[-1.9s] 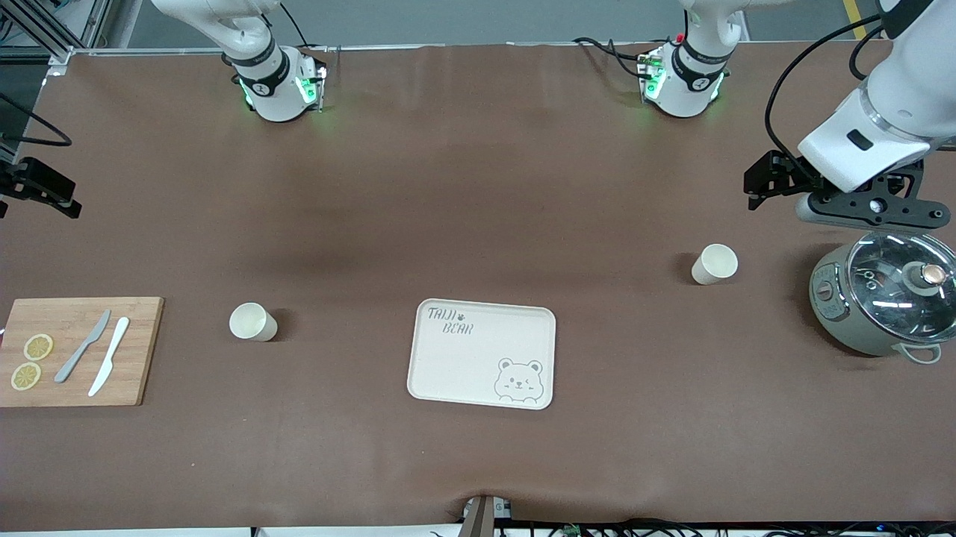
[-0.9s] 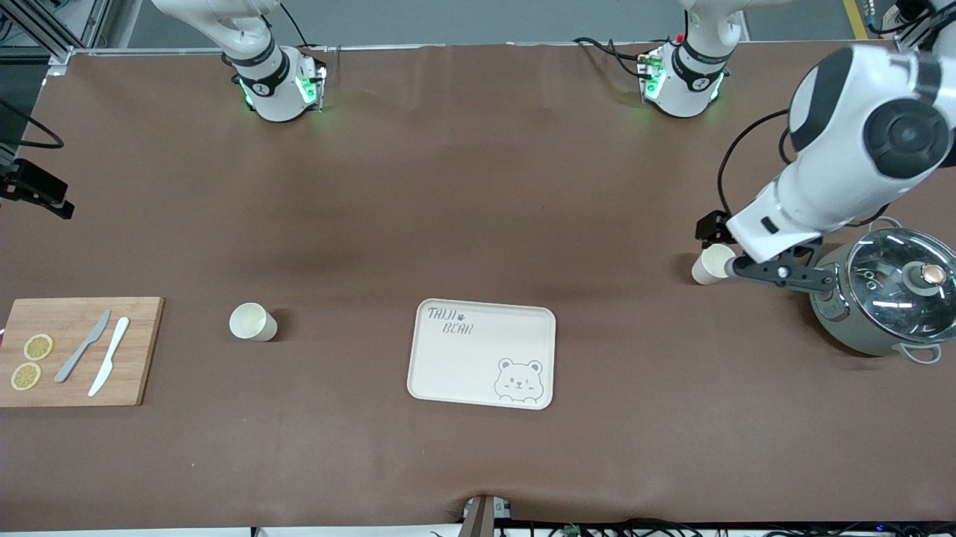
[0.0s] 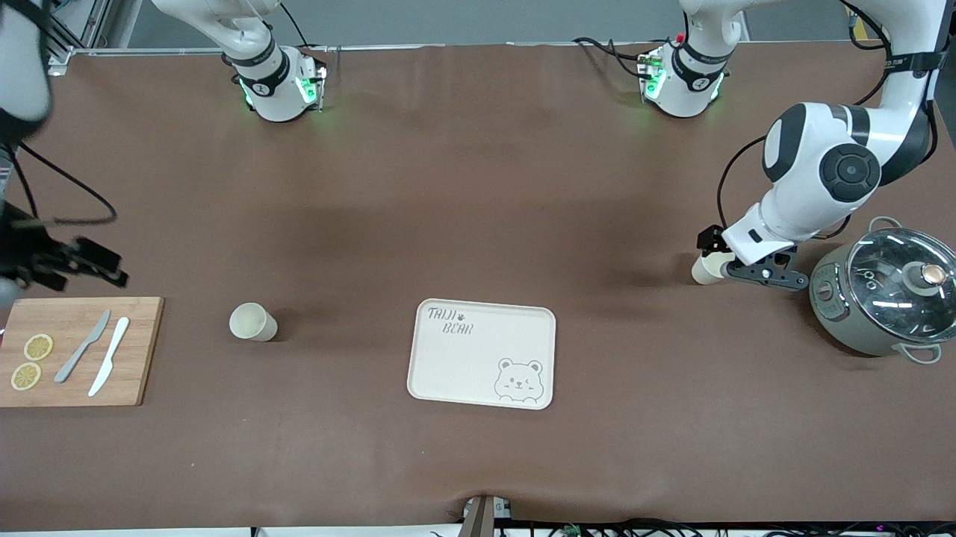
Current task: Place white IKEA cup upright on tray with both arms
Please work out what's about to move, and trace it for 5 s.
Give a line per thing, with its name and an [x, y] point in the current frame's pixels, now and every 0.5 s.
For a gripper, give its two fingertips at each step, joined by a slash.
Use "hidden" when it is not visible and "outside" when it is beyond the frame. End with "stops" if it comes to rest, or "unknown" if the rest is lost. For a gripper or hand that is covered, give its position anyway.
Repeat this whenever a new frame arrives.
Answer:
white cup: [714, 264] [714, 264] [714, 264] [714, 264] [714, 264] [714, 264] [709, 269] [702, 275] [695, 282] [636, 283] [596, 296]
robot's left gripper: [705, 254]/[751, 262] [722, 258]/[765, 268] [714, 258]/[756, 268] [712, 263]/[753, 272] [710, 263]/[749, 274] [711, 263]/[750, 274] [716, 265]/[751, 275] [734, 273]/[742, 274] [711, 287]/[713, 287] [648, 284]/[650, 284] [604, 297]/[606, 297]
robot's right gripper: [67, 286]/[124, 282] [108, 337]/[158, 336] [139, 350]/[186, 349] [155, 344]/[200, 343] [169, 335]/[213, 334] [180, 335]/[223, 333] [167, 317]/[210, 314] [153, 324]/[199, 320] [152, 327]/[202, 317] [174, 329]/[222, 318] [161, 341]/[204, 325]

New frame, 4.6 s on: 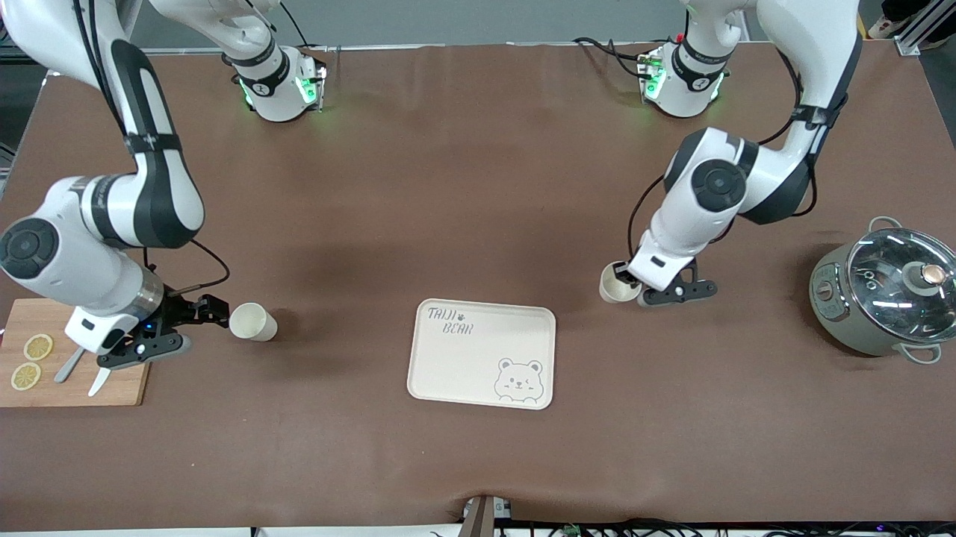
white cup: [618, 283] [587, 301] [555, 320] [537, 328] [527, 331] stops
white cup: [252, 322] [252, 322] [252, 322] [252, 322] [253, 322] [255, 322] [268, 321] [303, 319] [342, 317] [411, 310] [448, 311]
robot's left gripper: [633, 284]/[635, 284] [588, 303]/[590, 302] [568, 318]/[570, 317] [548, 323]/[550, 322] [536, 328]/[538, 328] [532, 332]/[534, 331] [527, 338]/[542, 331] [522, 342]/[558, 323] [572, 341]/[611, 322] [669, 353]/[712, 339] [752, 355]/[803, 351]
robot's right gripper: [177, 335]/[224, 323] [151, 343]/[194, 326] [183, 346]/[224, 328] [195, 342]/[234, 324] [202, 342]/[241, 324] [218, 340]/[256, 323] [236, 336]/[245, 331] [247, 332]/[248, 332] [337, 317]/[338, 317] [426, 299]/[428, 299] [436, 312]/[437, 312]

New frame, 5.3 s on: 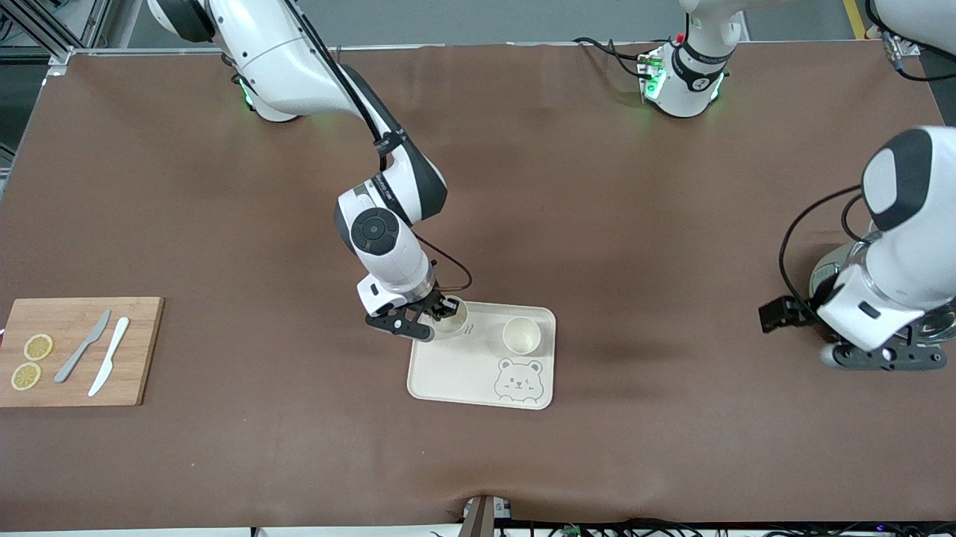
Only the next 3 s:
robot's left gripper: [766, 327]/[823, 329] [768, 273]/[833, 276] [769, 243]/[834, 252] [776, 233]/[841, 245] [776, 232]/[840, 244] [769, 232]/[832, 243] [771, 234]/[832, 245]
robot's right gripper: [437, 316]/[439, 316] [434, 322]/[435, 322] [433, 327]/[434, 327] [423, 331]/[445, 335] [331, 303]/[380, 310] [160, 255]/[214, 255] [61, 263]/[113, 262]

